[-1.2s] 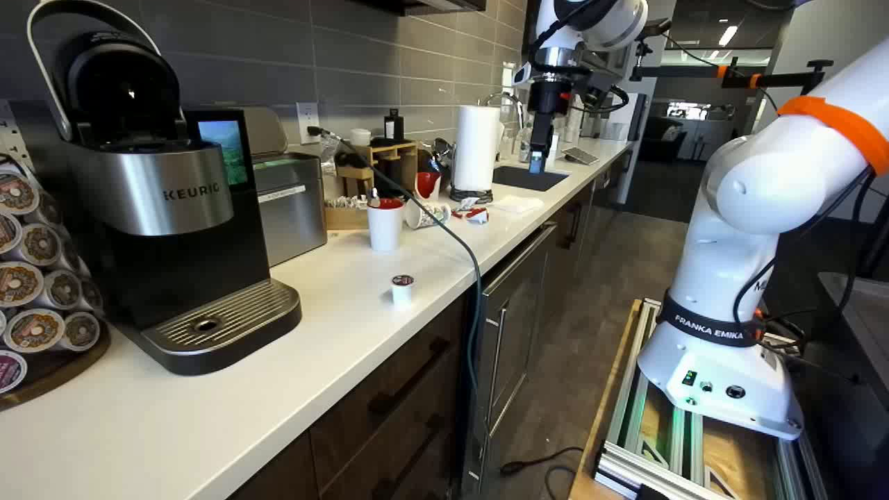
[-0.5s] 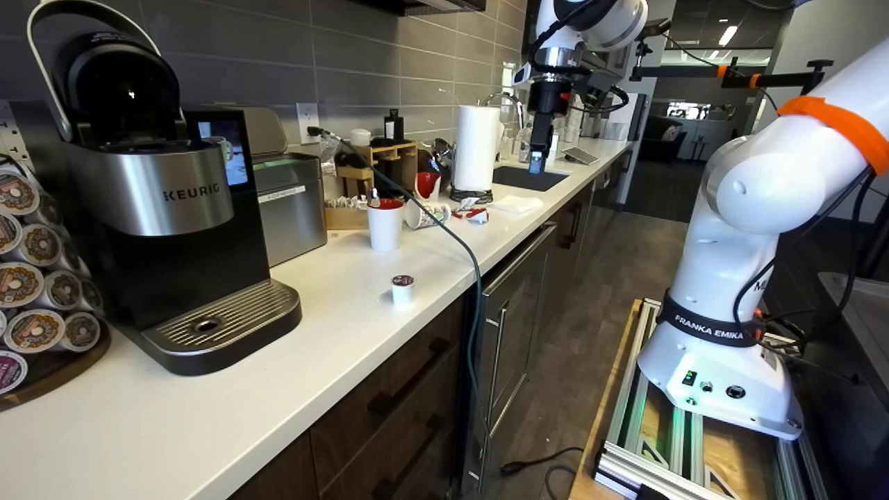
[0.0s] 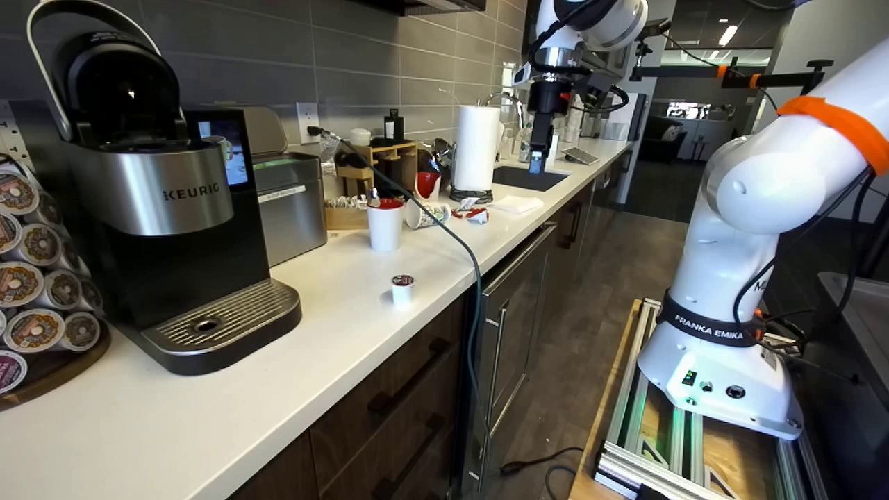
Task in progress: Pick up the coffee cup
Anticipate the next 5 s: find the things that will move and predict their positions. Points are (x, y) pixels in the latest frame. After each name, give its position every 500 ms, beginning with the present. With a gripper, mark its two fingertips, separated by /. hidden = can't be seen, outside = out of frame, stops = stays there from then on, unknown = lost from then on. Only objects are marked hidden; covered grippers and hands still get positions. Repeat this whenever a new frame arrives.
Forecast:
gripper: (537, 177)/(535, 176) (521, 156)/(505, 159) (498, 150)/(476, 158) (481, 159)/(459, 168) (470, 161)/(443, 170) (447, 178)/(421, 191) (443, 184)/(418, 199) (439, 184)/(414, 199) (441, 183)/(417, 200) (444, 195)/(426, 208) (438, 196)/(434, 199)

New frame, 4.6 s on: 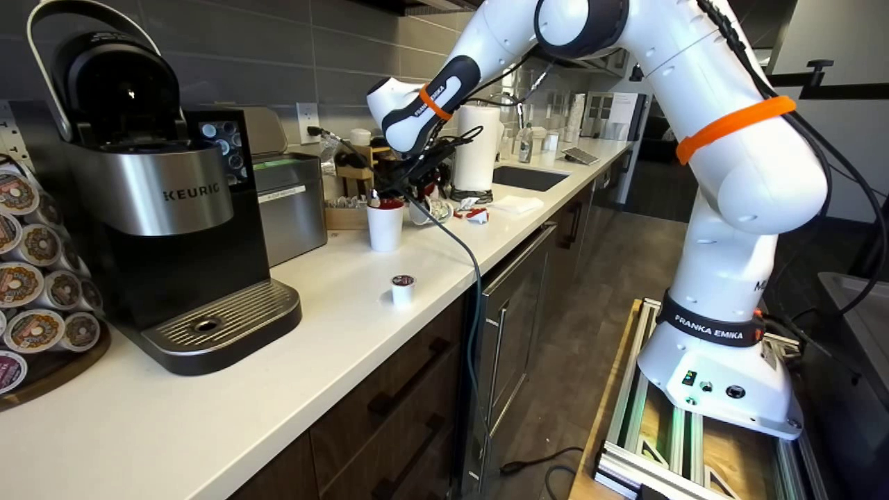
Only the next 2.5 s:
patterned paper coffee cup: (429, 211) (418, 195) (409, 183) (416, 194) (426, 197) (437, 201)
gripper: (444, 197)/(429, 208) (435, 193)/(433, 194) (422, 178)/(422, 178) (429, 194)/(429, 194) (437, 201)/(437, 201) (453, 200)/(452, 200)

